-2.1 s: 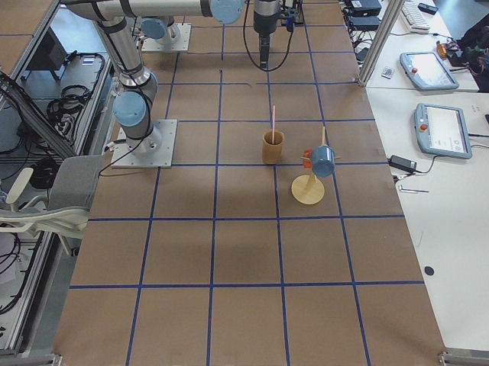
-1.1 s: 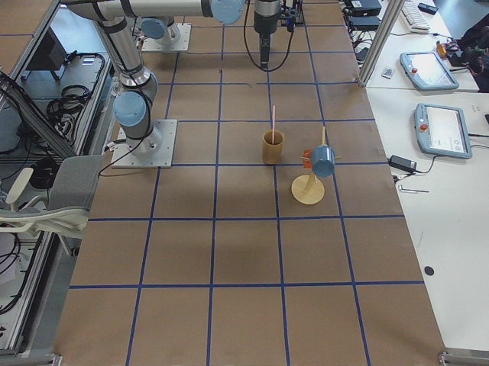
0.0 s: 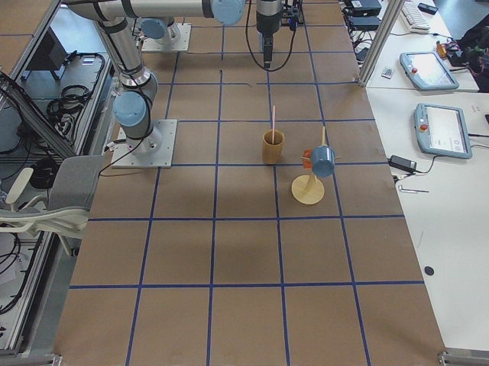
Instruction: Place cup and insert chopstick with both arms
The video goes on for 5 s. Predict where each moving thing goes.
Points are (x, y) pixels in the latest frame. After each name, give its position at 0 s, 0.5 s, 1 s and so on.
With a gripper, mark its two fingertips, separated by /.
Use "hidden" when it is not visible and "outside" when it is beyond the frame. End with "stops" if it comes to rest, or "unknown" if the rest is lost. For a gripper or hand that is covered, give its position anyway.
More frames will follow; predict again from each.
robot's left gripper: outside outside outside/(266, 5) (259, 16)/(261, 25) (260, 22)/(262, 30) (260, 29)/(261, 32) (262, 29)/(262, 29) (265, 41)/(265, 42) (263, 56)/(264, 56) (263, 62)/(263, 63) (264, 56)/(265, 62)
robot's right gripper: (267, 52)/(267, 67) (266, 53)/(266, 68) (272, 65)/(266, 82) (281, 91)/(267, 106) (285, 101)/(268, 112) (284, 108)/(267, 118) (280, 112)/(267, 119) (279, 112)/(269, 116) (274, 113)/(273, 114) (271, 111)/(270, 111) (270, 104)/(269, 105)

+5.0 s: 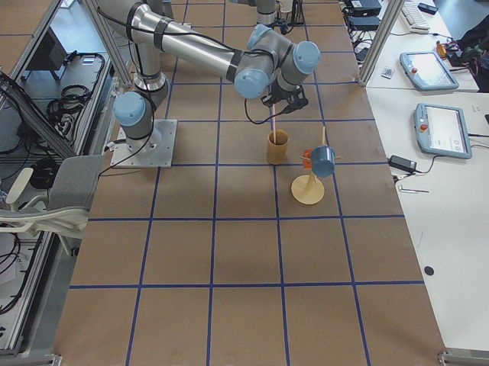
pink chopstick: (274, 124) (274, 113) (275, 87) (276, 59) (275, 49) (272, 54) (270, 60) (269, 64) (269, 68) stops
robot's left gripper: (264, 56)/(265, 62) (270, 22)/(270, 32) outside/(264, 1) outside outside stops
robot's right gripper: (270, 104)/(269, 105) (270, 91)/(269, 92) (271, 71)/(270, 71) (272, 37)/(271, 38) (277, 14)/(276, 15) (276, 16)/(275, 16) (272, 24)/(271, 24) (268, 27)/(267, 28) (272, 25)/(261, 28) (279, 25)/(261, 32) (279, 36)/(262, 46)

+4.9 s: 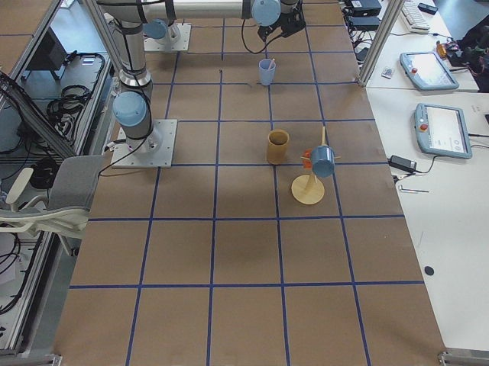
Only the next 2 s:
robot's right gripper: (281, 32)/(263, 40) (268, 51)/(258, 62) (257, 57)/(255, 70) (265, 56)/(264, 70) (268, 50)/(267, 65)

